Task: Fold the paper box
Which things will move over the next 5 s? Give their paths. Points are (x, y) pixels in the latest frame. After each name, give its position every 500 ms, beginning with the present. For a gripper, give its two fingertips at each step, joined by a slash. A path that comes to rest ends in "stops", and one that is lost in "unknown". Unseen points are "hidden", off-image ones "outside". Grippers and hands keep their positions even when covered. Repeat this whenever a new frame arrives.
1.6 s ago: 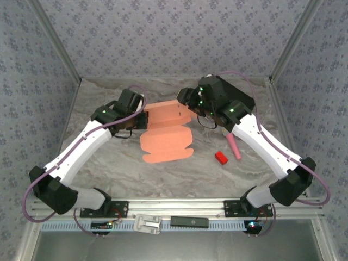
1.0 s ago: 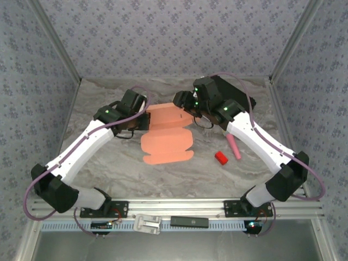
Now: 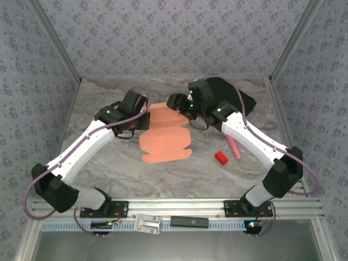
salmon paper box: (166, 132) (167, 131) (167, 130) (167, 130) (166, 130) (168, 125) (169, 120) (169, 121) (170, 123) (173, 127) (174, 126)
robot's left gripper: (143, 121)/(144, 121) (142, 120)/(142, 120) (143, 121)/(143, 121) (144, 121)/(144, 121) (144, 121)/(144, 121) (140, 117)/(140, 117) (148, 111)/(149, 111) (151, 112)/(151, 112) (153, 113)/(153, 113) stops
robot's right gripper: (169, 103)/(179, 109) (183, 117)/(194, 124) (177, 116)/(186, 121) (169, 114)/(177, 117) (164, 119)/(173, 121) (201, 93)/(209, 94) (206, 99)/(208, 100) (194, 102)/(196, 102) (189, 106)/(191, 105) (185, 109)/(192, 106) (183, 107)/(191, 104)

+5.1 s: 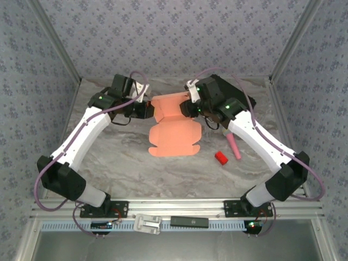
robot's right gripper: (183, 107)/(190, 104) (185, 104)/(189, 103) (186, 104)/(190, 102) (186, 107)/(197, 103) (192, 105)/(202, 103) (206, 104)/(211, 104) (197, 106)/(201, 106) (187, 108)/(193, 106) (189, 104)/(191, 103) (191, 102)/(191, 102) (192, 101)/(192, 101)

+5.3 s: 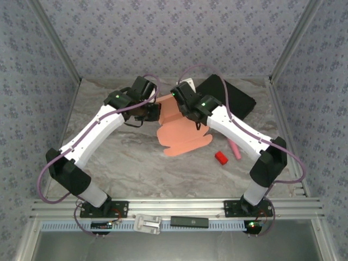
salmon paper box: (180, 125) (179, 126) (178, 126) (175, 128) (175, 127) (175, 126) (173, 126) (170, 129) stops
robot's left gripper: (157, 116)/(157, 116) (156, 115)/(157, 115) (156, 114)/(157, 114) (156, 116)/(156, 116) (156, 112)/(160, 112) (156, 112)/(160, 112) (158, 112)/(159, 112) (154, 114)/(155, 114) (151, 113)/(158, 113) (147, 109)/(156, 110) (151, 108)/(156, 108)
robot's right gripper: (190, 102)/(193, 101) (190, 100)/(200, 97) (193, 106)/(194, 105) (192, 109)/(193, 109) (195, 109)/(195, 109) (194, 109)/(195, 109) (194, 109)/(194, 109) (189, 111)/(189, 111) stops

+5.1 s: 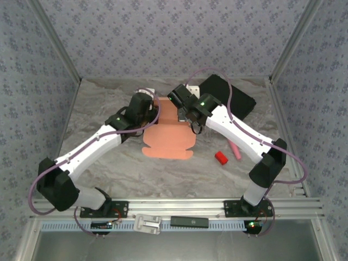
salmon paper box: (169, 129) (168, 130) (168, 130) (168, 128) (167, 126) (170, 124) (173, 122) (173, 120) (173, 118) (172, 116) (165, 112)
robot's left gripper: (152, 108)/(156, 109) (153, 107)/(153, 107) (150, 109)/(152, 109) (141, 103)/(154, 104) (146, 105)/(158, 107) (152, 102)/(152, 103) (139, 106)/(154, 106) (141, 132)/(158, 126) (153, 128)/(160, 125) (155, 125)/(156, 125) (149, 114)/(150, 114)
robot's right gripper: (190, 112)/(190, 112) (188, 112)/(189, 112) (187, 112)/(187, 112) (190, 111)/(191, 111) (189, 110)/(190, 110) (187, 111)/(188, 111) (194, 117)/(194, 117) (197, 121)/(197, 121) (195, 122)/(196, 122) (193, 125)/(193, 125) (184, 114)/(197, 130)

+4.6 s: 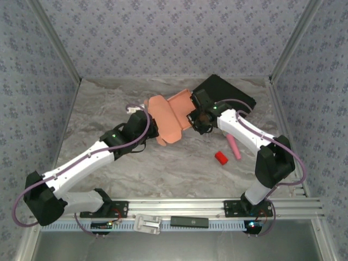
salmon paper box: (172, 115) (163, 111) (167, 118) (173, 127) (174, 133) (174, 134) (173, 135) (173, 142) (173, 141) (173, 139) (175, 135)
robot's left gripper: (154, 125)/(154, 125) (148, 112)/(148, 112) (157, 113)/(157, 113) (164, 122)/(165, 123) (165, 127)/(165, 127) (164, 127)/(164, 127) (164, 126)/(164, 126) (166, 132)/(167, 132) (166, 129)/(166, 129) (163, 125)/(168, 128) (142, 112)/(157, 116)
robot's right gripper: (192, 125)/(192, 125) (186, 111)/(200, 126) (201, 97)/(218, 101) (196, 120)/(211, 113) (189, 129)/(200, 121) (188, 132)/(195, 126) (194, 133)/(204, 127) (195, 127)/(205, 122) (189, 135)/(199, 131) (188, 139)/(197, 135) (190, 140)/(195, 138)

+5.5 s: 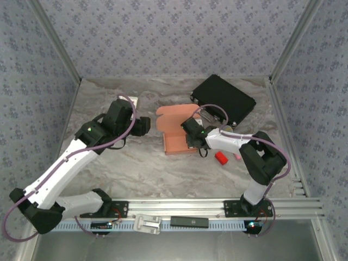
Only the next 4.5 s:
salmon paper box: (178, 128) (178, 129) (178, 129) (178, 129) (179, 129) (179, 129) (177, 126) (175, 128) (172, 127) (171, 128)
robot's left gripper: (132, 120)/(147, 122) (136, 133)/(148, 133) (144, 125)/(154, 126) (151, 122)/(160, 124) (156, 125)/(164, 127) (159, 125)/(162, 126) (160, 126)/(160, 126) (159, 124)/(160, 124) stops
robot's right gripper: (194, 141)/(196, 141) (192, 144)/(197, 144) (190, 137)/(201, 137) (199, 124)/(208, 124) (195, 125)/(203, 124) (196, 123)/(198, 122) (193, 124)/(193, 124) (191, 124)/(191, 124) (188, 124)/(189, 124) (187, 125)/(187, 125)

